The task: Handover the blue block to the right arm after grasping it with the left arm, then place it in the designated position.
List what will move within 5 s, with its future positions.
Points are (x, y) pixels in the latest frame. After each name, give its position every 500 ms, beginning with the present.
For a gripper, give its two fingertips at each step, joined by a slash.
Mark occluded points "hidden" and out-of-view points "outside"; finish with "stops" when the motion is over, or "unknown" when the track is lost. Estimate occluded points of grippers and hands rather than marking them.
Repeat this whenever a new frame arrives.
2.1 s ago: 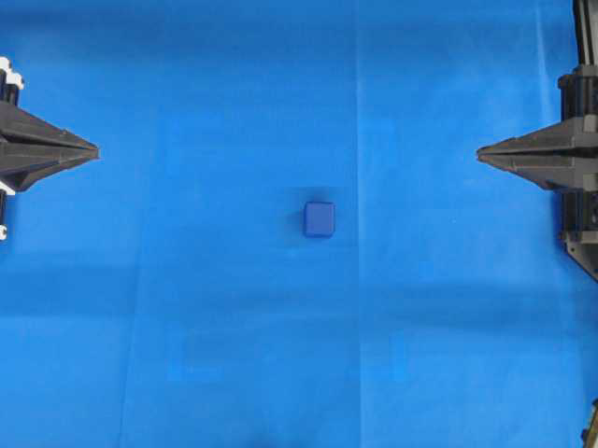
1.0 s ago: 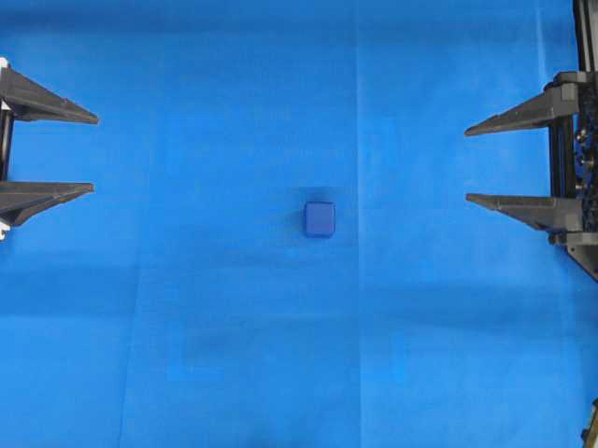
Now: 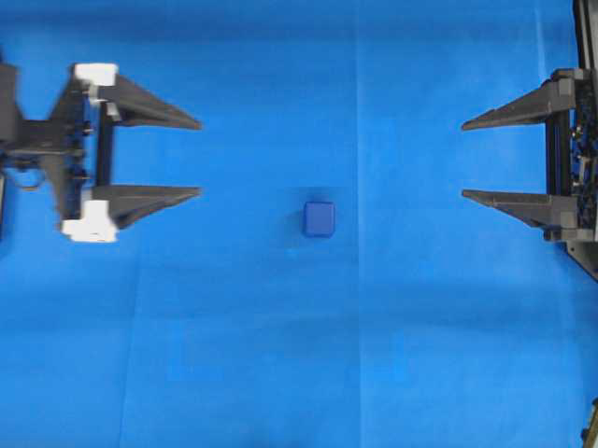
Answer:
left gripper: (202, 126)/(202, 191) (289, 128)/(291, 191) (358, 133)/(362, 193) (343, 150)/(346, 208) (329, 152)/(331, 219) (330, 152)/(331, 219) (330, 152)/(331, 219) (331, 154)/(333, 221) (329, 169)/(330, 229) (326, 188)/(326, 240) (323, 190)/(324, 241)

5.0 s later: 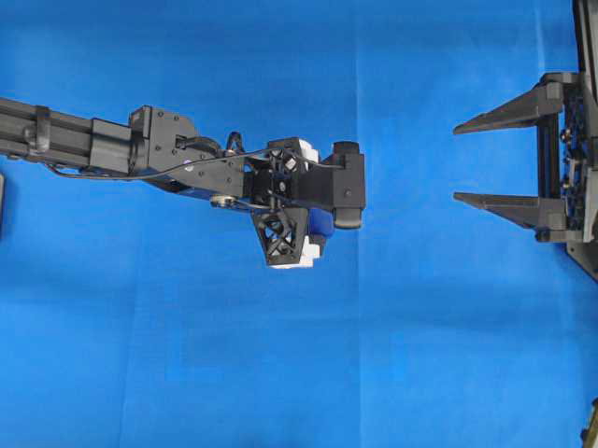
blue block: (320, 219) (319, 219) (319, 216) (319, 210) (316, 195) (318, 192) (320, 189) (320, 189) (316, 185) (300, 173) (281, 161)
left gripper: (323, 189)/(324, 241) (322, 197)/(323, 237) (322, 199)/(323, 233) (322, 192)/(323, 226) (320, 175)/(322, 214) (322, 171)/(324, 211) (324, 169)/(327, 209) (324, 169)/(327, 209) (324, 163)/(328, 207) (308, 150)/(313, 199) (290, 137)/(295, 189)

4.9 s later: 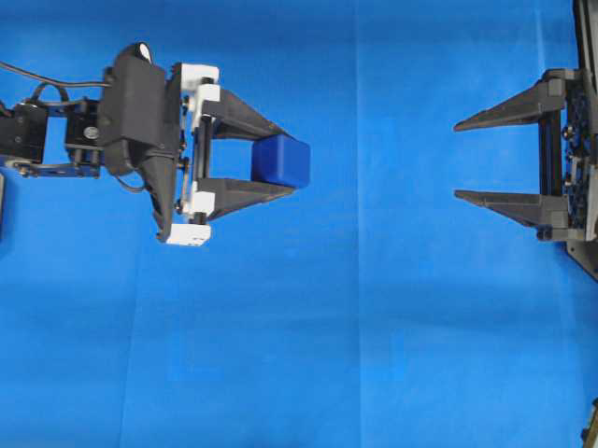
right gripper: (453, 128)/(454, 193) (453, 127)/(454, 193) (456, 127)/(455, 191) (468, 125)/(458, 185) (470, 141)/(457, 177) (469, 147)/(456, 175) (467, 147)/(454, 175) (461, 149)/(449, 177) (454, 151)/(444, 178) (387, 152)/(389, 179) (286, 147)/(301, 175)

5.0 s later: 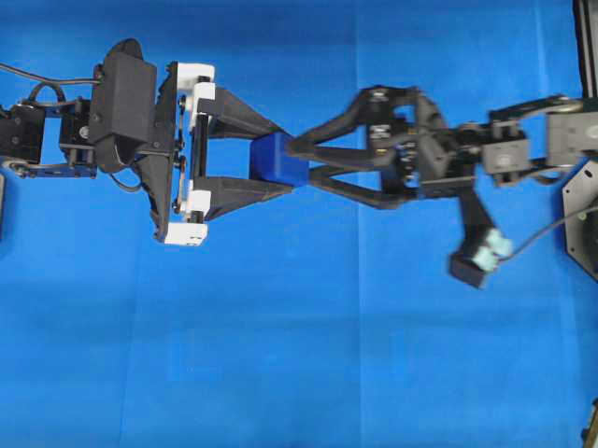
blue block: (279, 160) (279, 159) (279, 157) (279, 157) (279, 155) (321, 150) (370, 144) (388, 143) (391, 145) (398, 138) (402, 134)
right gripper: (287, 147)/(302, 175) (262, 147)/(281, 173) (251, 145)/(273, 171) (251, 144)/(273, 170) (252, 139)/(275, 167) (295, 135)/(315, 164) (346, 126)/(362, 161) (364, 122)/(382, 164) (370, 116)/(386, 174) (379, 109)/(380, 170) (384, 107)/(383, 167)

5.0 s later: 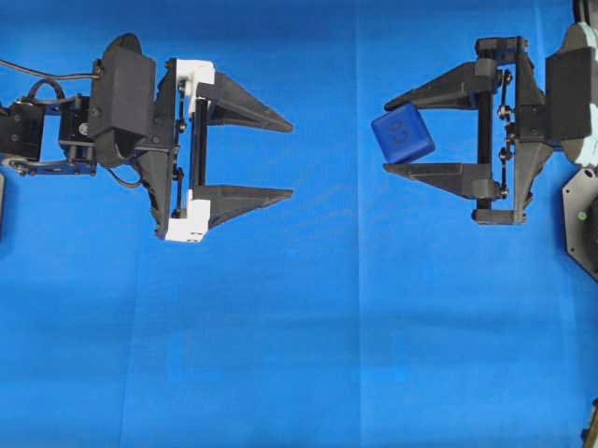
blue block: (403, 133) (403, 133) (404, 133) (404, 133) (417, 143) (427, 148) (427, 148) (408, 163) (357, 199) (321, 215) (318, 218)
right gripper: (384, 106)/(383, 167) (384, 106)/(383, 167) (385, 106)/(383, 166) (385, 106)/(383, 166) (400, 117)/(397, 173) (411, 123)/(407, 177) (411, 123)/(407, 177) (394, 137)/(391, 191) (344, 176)/(345, 225) (308, 194)/(309, 240) (301, 194)/(301, 241)

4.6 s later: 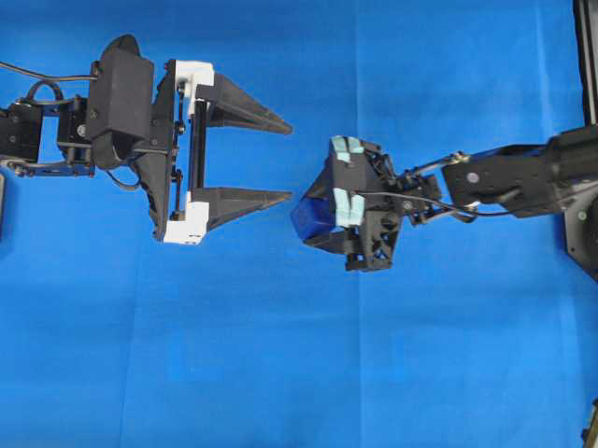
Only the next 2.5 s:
blue block: (314, 217) (319, 218) (323, 218) stops
right gripper: (302, 196)/(303, 242) (301, 194)/(301, 241) (300, 192)/(299, 240) (299, 189)/(297, 240) (328, 151)/(323, 208) (368, 123)/(361, 186)

